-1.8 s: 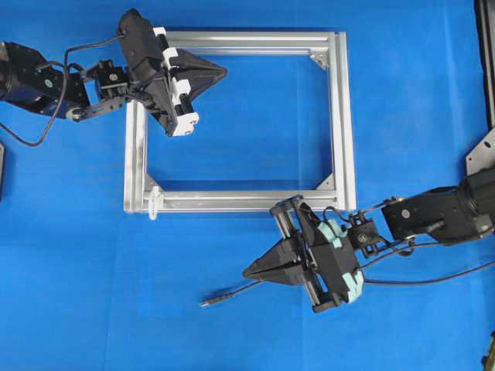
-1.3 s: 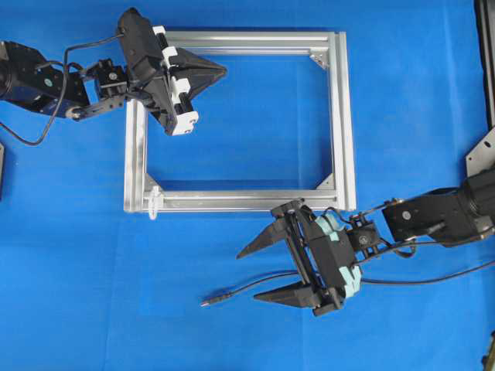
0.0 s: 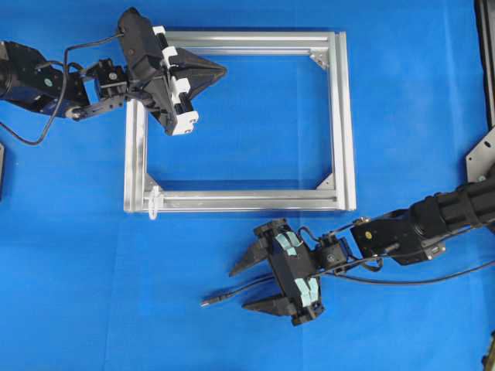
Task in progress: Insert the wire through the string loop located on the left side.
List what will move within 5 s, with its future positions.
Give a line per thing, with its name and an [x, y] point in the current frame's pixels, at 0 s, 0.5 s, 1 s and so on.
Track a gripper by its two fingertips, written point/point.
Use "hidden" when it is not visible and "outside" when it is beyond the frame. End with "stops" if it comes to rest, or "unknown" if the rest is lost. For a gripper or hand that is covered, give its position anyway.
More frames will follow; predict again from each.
black wire with plug: [348, 278] [348, 279] [350, 279] [351, 277] [352, 275] [353, 273] [353, 272] [350, 235] [351, 230] [337, 235] [328, 236]
robot's right gripper: [244, 310]/[234, 278] [240, 295]/[239, 294] [248, 291]/[247, 290] [251, 289]/[251, 288] [251, 289]/[251, 288] [251, 289]/[251, 288] [252, 285]/[251, 284] [242, 222]/[242, 221] [240, 208]/[239, 207] [210, 212]/[210, 211] [199, 210]/[199, 209]

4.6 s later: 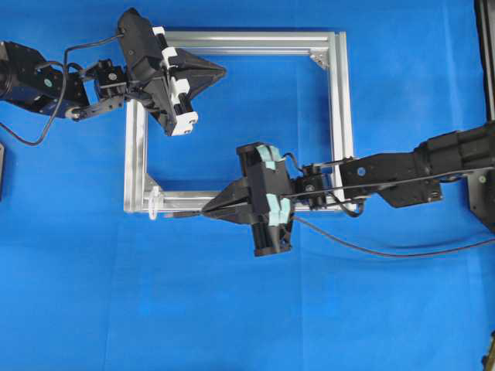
black wire with plug: [333, 237] [327, 236] [327, 236] [327, 236] [327, 236] [327, 236] [322, 234] [316, 233] [309, 233] stops
robot's left gripper: [226, 68]/[227, 71] [225, 68]/[227, 71] [225, 68]/[227, 71] [226, 68]/[227, 71] [225, 68]/[227, 71] [225, 68]/[227, 71] [225, 68]/[227, 71] [226, 68]/[227, 72] [226, 69]/[227, 72] [226, 68]/[227, 72] [180, 75]/[181, 78]
robot's right gripper: [205, 213]/[205, 212] [199, 210]/[199, 209] [199, 210]/[199, 209] [199, 210]/[199, 209] [199, 210]/[199, 209] [199, 210]/[199, 209] [197, 209]/[197, 208] [178, 202]/[178, 201] [161, 202]/[161, 201] stops

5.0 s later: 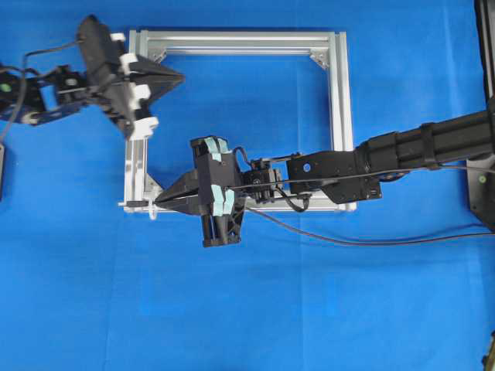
robot's left gripper: [179, 75]/[180, 78] [121, 82]/[122, 85] [126, 108]/[127, 112] [122, 194]/[121, 197] [120, 199]/[119, 203] [127, 173]/[116, 227] [140, 180]/[131, 231] [141, 181]/[132, 232] [141, 181]/[132, 232] [138, 198]/[137, 206] [137, 199]/[136, 207]

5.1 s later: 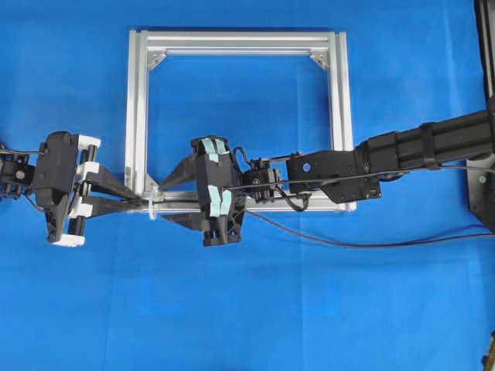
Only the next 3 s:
black wire with plug: [306, 236] [298, 237] [276, 243] [272, 243] [274, 241] [288, 232] [288, 232]
robot's left gripper: [137, 199]/[136, 207] [124, 198]/[123, 205] [85, 201]/[83, 209] [71, 200]/[69, 208] [71, 199]/[69, 208] [75, 181]/[64, 227] [74, 176]/[60, 224]
robot's right gripper: [160, 218]/[160, 183] [161, 225]/[161, 176] [163, 226]/[163, 177] [163, 225]/[163, 176] [163, 228]/[163, 179] [162, 228]/[161, 179] [159, 220]/[159, 167]

